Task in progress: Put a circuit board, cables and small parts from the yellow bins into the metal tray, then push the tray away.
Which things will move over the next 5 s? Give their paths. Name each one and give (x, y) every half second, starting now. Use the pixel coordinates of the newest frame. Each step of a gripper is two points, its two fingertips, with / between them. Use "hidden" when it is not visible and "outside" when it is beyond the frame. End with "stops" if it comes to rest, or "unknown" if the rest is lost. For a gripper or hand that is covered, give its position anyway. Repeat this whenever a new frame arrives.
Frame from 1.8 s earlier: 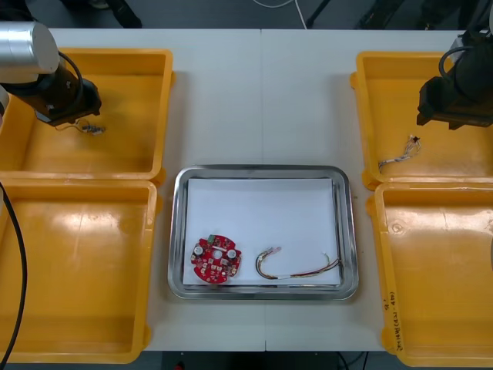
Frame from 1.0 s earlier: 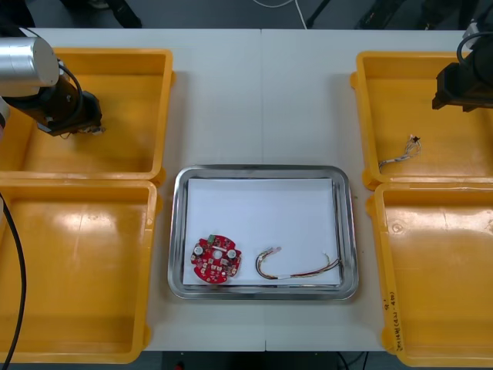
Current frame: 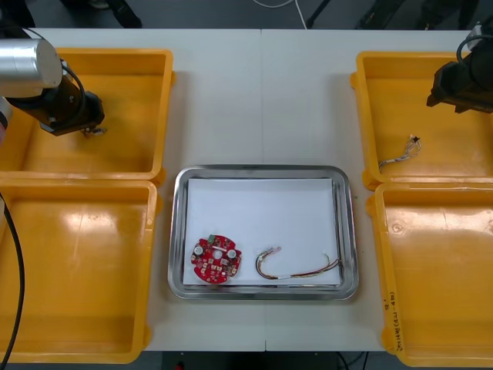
small silver motor with wires: (85, 130) (82, 122) (72, 111) (65, 104) (61, 106) (62, 116) (69, 124) (84, 137) (80, 138) stops
small silver motor with wires: (96, 130) (96, 130) (92, 125) (86, 121) (84, 123) (85, 131) (89, 137) (92, 141) stops
grey twisted cable with black connector: (403, 154) (403, 154) (403, 154) (403, 154) (404, 149) (408, 140) (428, 124) (439, 121) (429, 127) (420, 133) (420, 135)
robot's left gripper: (91, 126)/(87, 127) (90, 118)/(85, 119) (80, 108)/(75, 109) (73, 102)/(67, 102) (68, 99)/(62, 100) (72, 113)/(67, 114) (78, 120)/(73, 122) (83, 122)/(67, 125) (87, 121)/(63, 126) (87, 121)/(63, 126) (77, 121)/(52, 124)
robot's right gripper: (429, 105)/(454, 111) (419, 125)/(442, 131) (407, 134)/(429, 140) (406, 139)/(422, 142) (414, 139)/(416, 139) (426, 117)/(428, 117) (456, 99)/(458, 100) (467, 99)/(469, 99) (450, 116)/(452, 116) (445, 118)/(451, 119) (437, 116)/(461, 120)

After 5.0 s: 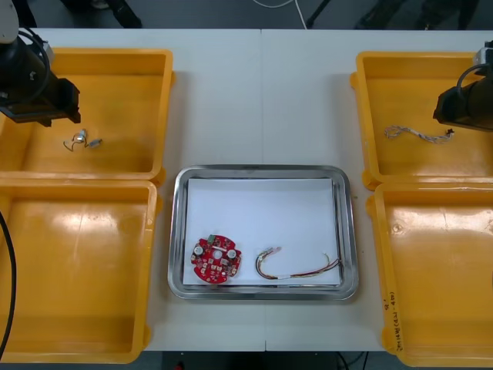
small silver motor with wires: (77, 140) (77, 140) (77, 140) (77, 140) (77, 140) (77, 140) (77, 140) (77, 142) (69, 141) (51, 132) (54, 119)
robot's left gripper: (77, 121)/(52, 124) (71, 113)/(45, 114) (75, 118)/(51, 119) (82, 122)/(59, 123) (86, 126)/(64, 126) (87, 135)/(65, 136) (83, 136)/(77, 136) (84, 136)/(79, 136) (77, 138)/(72, 138) (61, 131)/(56, 131) (56, 123)/(51, 122)
robot's right gripper: (437, 116)/(461, 120) (449, 106)/(475, 108) (431, 105)/(453, 97) (430, 109)/(449, 96) (413, 131)/(427, 119) (414, 132)/(429, 119) (411, 130)/(425, 117) (404, 130)/(419, 118) (409, 124)/(422, 110) (408, 138)/(421, 124) (404, 141)/(417, 127)

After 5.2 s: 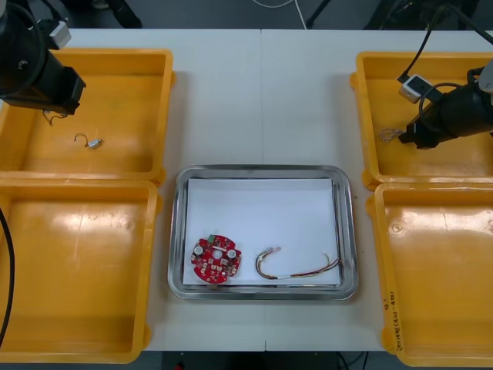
small silver motor with wires: (55, 113) (120, 120) (161, 155) (196, 198) hidden hidden hidden (210, 210) stops
grey twisted cable with black connector: (414, 136) (414, 129) (424, 121) (438, 113) (437, 116) (410, 121) (381, 129) (364, 138) (343, 161) (318, 185) (293, 199)
robot's left gripper: (69, 112)/(64, 111) (127, 112)/(122, 112) (182, 135)/(177, 136) (198, 185)/(193, 185) (210, 197)/(205, 197) (212, 201)/(207, 201) (223, 202)/(199, 202) (221, 205)/(196, 206) (194, 172)/(168, 174) (148, 133)/(120, 140) (114, 124)/(86, 126)
robot's right gripper: (401, 139)/(415, 126) (404, 130)/(404, 130) (413, 111)/(414, 111) (436, 111)/(436, 110) (437, 115)/(437, 114) (412, 117)/(412, 116) (383, 127)/(383, 126) (366, 136)/(366, 135) (350, 153)/(350, 152) (322, 186)/(322, 185) (292, 196)/(292, 195)

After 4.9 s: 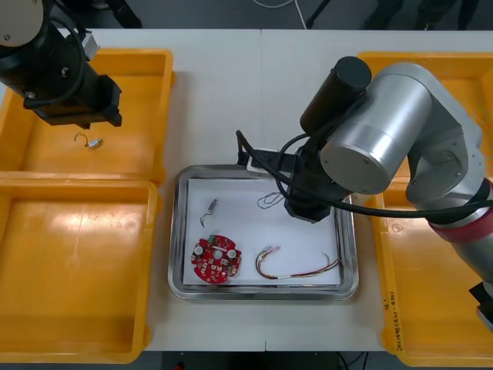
robot's left gripper: (119, 122)/(92, 125) (100, 124)/(73, 127) (97, 118)/(72, 120) (88, 120)/(64, 119) (93, 122)/(70, 122) (96, 129)/(73, 130) (101, 139)/(79, 140) (107, 145)/(86, 146) (99, 146)/(95, 146) (95, 150)/(90, 151) (80, 136)/(75, 136)
robot's right gripper: (295, 195)/(295, 194) (289, 200)/(289, 199) (286, 199)/(286, 198) (286, 210)/(289, 196) (285, 215)/(291, 191) (292, 218)/(299, 195) (304, 184)/(314, 162) (328, 145)/(344, 125) (368, 124)/(394, 113) (426, 135)/(456, 133) (481, 158)/outside

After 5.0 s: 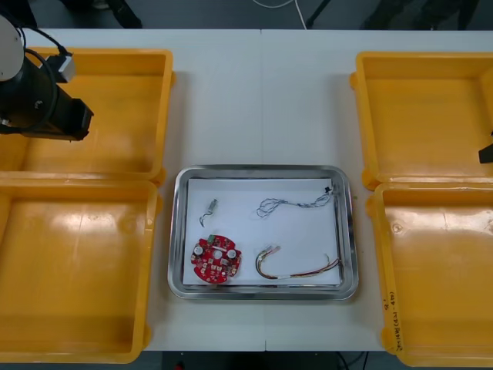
robot's left gripper: (80, 136)/(75, 136) (113, 136)/(107, 136) (161, 154)/(156, 154) (200, 172)/(195, 173) (224, 181)/(219, 182) (227, 194)/(222, 195) (230, 197)/(218, 197) (238, 195)/(214, 196) (230, 190)/(205, 194) (193, 159)/(166, 167) (146, 136)/(117, 140)
robot's right gripper: (481, 158)/outside outside outside outside outside outside outside outside outside outside (491, 179)/outside

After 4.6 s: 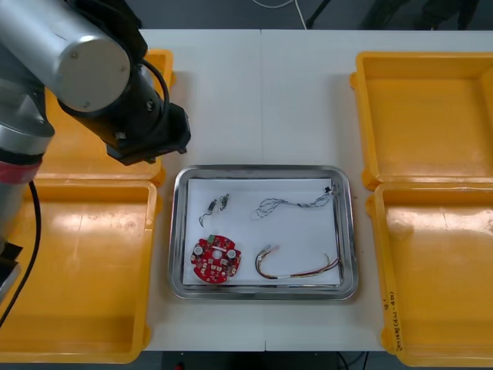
robot's left gripper: (184, 150)/(157, 159) (137, 133)/(108, 138) (87, 137)/(58, 139) (60, 181)/(32, 182) (36, 199)/(6, 202) (31, 207)/outside stops
robot's right gripper: outside (490, 179)/outside (456, 183)/(486, 180) (397, 186)/(423, 175) (319, 201)/(340, 182) (268, 237)/(282, 210) (256, 279)/(264, 249) (258, 286)/(263, 258) (259, 311)/(260, 282) (260, 317)/(261, 288) (255, 312)/(256, 284)

